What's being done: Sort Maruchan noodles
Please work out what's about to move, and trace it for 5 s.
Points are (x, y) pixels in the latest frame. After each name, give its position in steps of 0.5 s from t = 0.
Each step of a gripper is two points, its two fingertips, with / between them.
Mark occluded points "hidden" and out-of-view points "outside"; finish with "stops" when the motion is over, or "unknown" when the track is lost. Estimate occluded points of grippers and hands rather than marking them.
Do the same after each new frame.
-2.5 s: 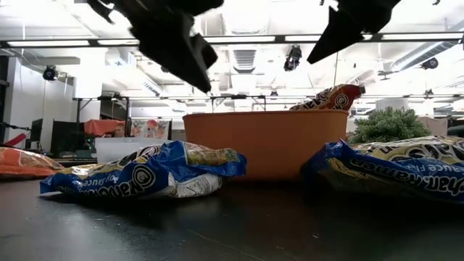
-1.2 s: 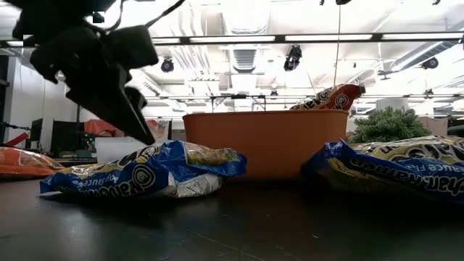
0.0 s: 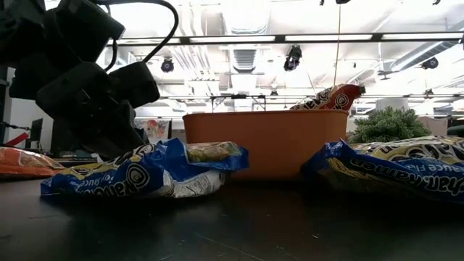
blue Maruchan ramen packet: (145, 171) (142, 154) (152, 105) (155, 77) (152, 99) (149, 120) (151, 132) (157, 136) stops
left gripper: (139, 165)/(149, 153) (136, 131)/(147, 125) (149, 65)/(153, 68) (153, 51)/(153, 54) (157, 79)/(154, 80) (162, 106)/(154, 106) (169, 120)/(164, 123) (178, 124)/(180, 133) (178, 116)/(180, 113) (170, 98)/(173, 96) (128, 95)/(132, 94)

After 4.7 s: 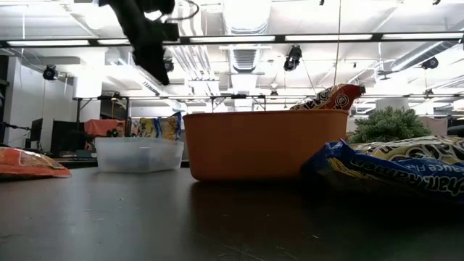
orange Maruchan ramen packet: (16, 164) (16, 164) (16, 164) (16, 164) (16, 164) (17, 165) (58, 162) (59, 162) (59, 162) (57, 163) (54, 164)
left gripper: (165, 86)/(170, 83) (103, 102)/(108, 101) (41, 118)/(46, 118) (25, 152)/(30, 152) (37, 144)/(42, 143) (26, 156)/(32, 155) (91, 144)/(96, 142) (78, 112)/(84, 111) (78, 141)/(84, 139) (72, 150)/(80, 148) (66, 160)/(76, 157)

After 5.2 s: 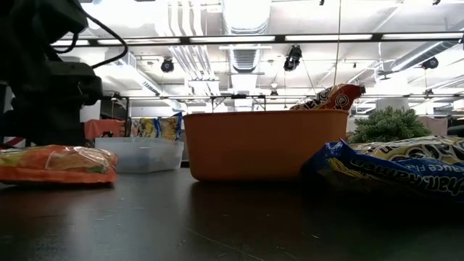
orange Maruchan ramen packet: (53, 165) (54, 165) (54, 165) (70, 166) (76, 166) (81, 163) (89, 159) (89, 158) (89, 159) (90, 158) (91, 155)
left gripper: (64, 163)/(74, 160) (78, 152)/(85, 150) (0, 151)/(7, 146) (37, 160)/(46, 156) (48, 149)/(55, 146) (41, 153)/(50, 148) (41, 172)/(52, 165) (41, 174)/(52, 167) (41, 174)/(53, 167) (43, 174)/(55, 168) (45, 175)/(58, 168)
right gripper: outside outside outside (239, 16)/(241, 20) (194, 58)/(197, 63) (162, 91)/(166, 96) (136, 102)/(143, 113) (112, 114)/(128, 129) (104, 133)/(128, 141) (103, 139)/(123, 145) (98, 143)/(112, 149)

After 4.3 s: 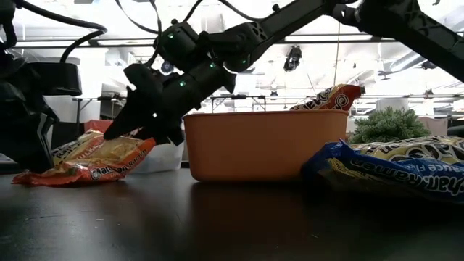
orange Maruchan ramen packet: (89, 159) (91, 156) (92, 154) (105, 139) (140, 107) (201, 82) (253, 83) (262, 100) (271, 116) (271, 120) (271, 124)
left gripper: (43, 174)/(54, 167) (45, 174)/(57, 168) (46, 174)/(58, 167) (76, 115)/(83, 111) (114, 32)/(118, 30) (125, 7)/(129, 4) (126, 10)/(130, 7) stops
right gripper: (104, 138)/(127, 144) (100, 142)/(116, 147) (99, 146)/(108, 149) (112, 131)/(120, 135) (144, 96)/(152, 101) (200, 74)/(208, 77) (248, 79)/(258, 79) (256, 96)/(268, 95) (263, 113)/(278, 110) (263, 113)/(275, 110) (263, 113)/(273, 109)

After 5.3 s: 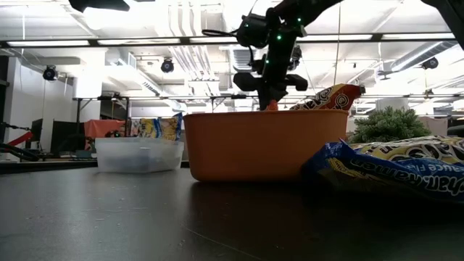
right gripper: (263, 113)/(271, 109) (262, 129)/(267, 128) (260, 131)/(268, 130) (264, 116)/(275, 116) (280, 111)/(291, 109) (280, 125)/(291, 122) (279, 127)/(288, 125) (280, 126)/(286, 125) (276, 121)/(281, 121) (284, 113)/(291, 111) (297, 108)/(308, 103)

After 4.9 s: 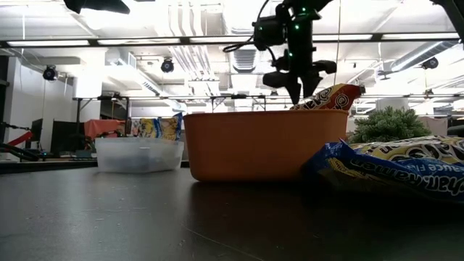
blue Maruchan ramen packet: (400, 169) (400, 169) (400, 169) (400, 169) (400, 169) (400, 169) (400, 169) (400, 169) (400, 169) (376, 169) (281, 172)
left gripper: (127, 15)/(130, 11) (127, 15)/(130, 12) (127, 15)/(130, 12) (127, 15)/(130, 12) (127, 15)/(130, 12) (127, 15)/(130, 11) (131, 15)/(135, 11) (152, 19)/(156, 13) (176, 23)/(181, 15) (208, 20)/(213, 13) (207, 25)/(213, 17)
right gripper: (296, 105)/(305, 100) (302, 120)/(317, 113) (302, 126)/(313, 121) (300, 133)/(307, 130) (293, 121)/(298, 119) (288, 111)/(292, 109) (291, 79)/(295, 78) (322, 54)/(326, 52) (370, 59)/(373, 58) (444, 151)/(442, 153) (371, 125)/(364, 116)

